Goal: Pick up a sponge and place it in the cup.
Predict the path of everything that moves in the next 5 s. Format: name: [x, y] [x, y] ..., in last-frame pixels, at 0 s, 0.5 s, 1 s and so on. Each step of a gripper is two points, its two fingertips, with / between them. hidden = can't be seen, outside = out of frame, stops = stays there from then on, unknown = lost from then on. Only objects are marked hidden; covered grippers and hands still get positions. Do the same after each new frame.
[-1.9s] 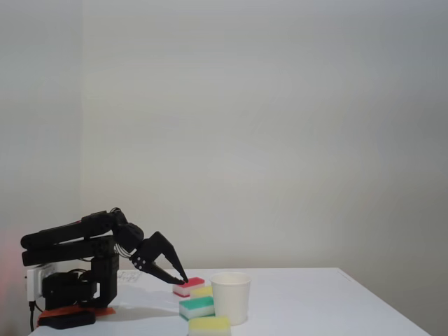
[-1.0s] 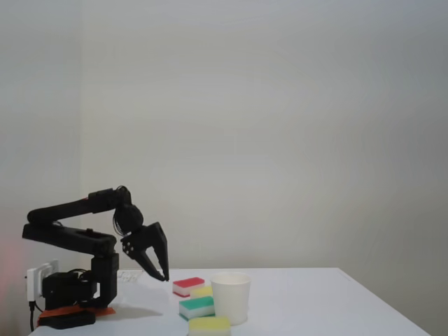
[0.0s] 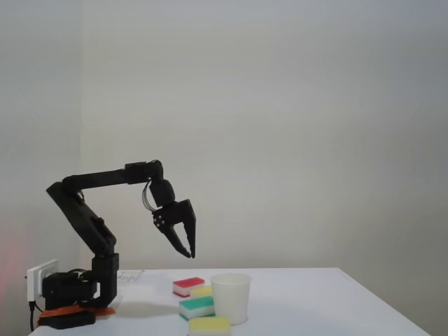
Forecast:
black robot gripper: [194, 258]/[190, 257] [201, 258]/[197, 257] [207, 272]/[203, 270] [214, 286]/[210, 284] [219, 297]/[215, 295] [212, 304]/[210, 303] [206, 310]/[205, 308] [206, 315]/[205, 312] [208, 318]/[204, 311] [208, 328]/[200, 312] [208, 335]/[198, 322]

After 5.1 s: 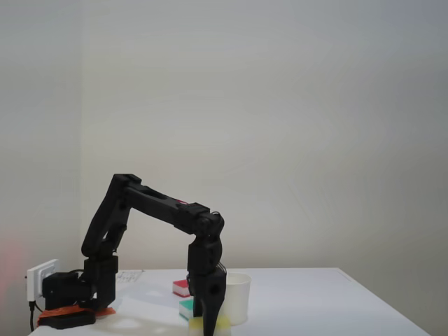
yellow and white sponge: [209, 328] [208, 320] [208, 304] [213, 275] [220, 254] [230, 251] [236, 259] [234, 270] [232, 282] stops
black robot gripper: [208, 335]/[197, 325] [205, 329]/[197, 316] [206, 313]/[198, 301] [211, 285]/[203, 274] [220, 262]/[209, 254] [232, 254]/[219, 251] [240, 256]/[223, 257] [240, 258]/[214, 261] [240, 261]/[204, 265] [240, 248]/[225, 251] [242, 231]/[238, 231]

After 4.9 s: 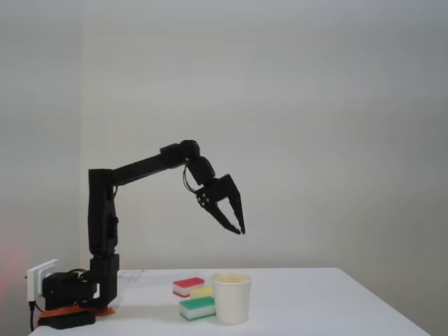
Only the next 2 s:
black robot gripper: [244, 234]/[239, 234] [235, 220]/[232, 220] [221, 217]/[218, 219] [207, 214]/[204, 217] [204, 221]/[201, 224]

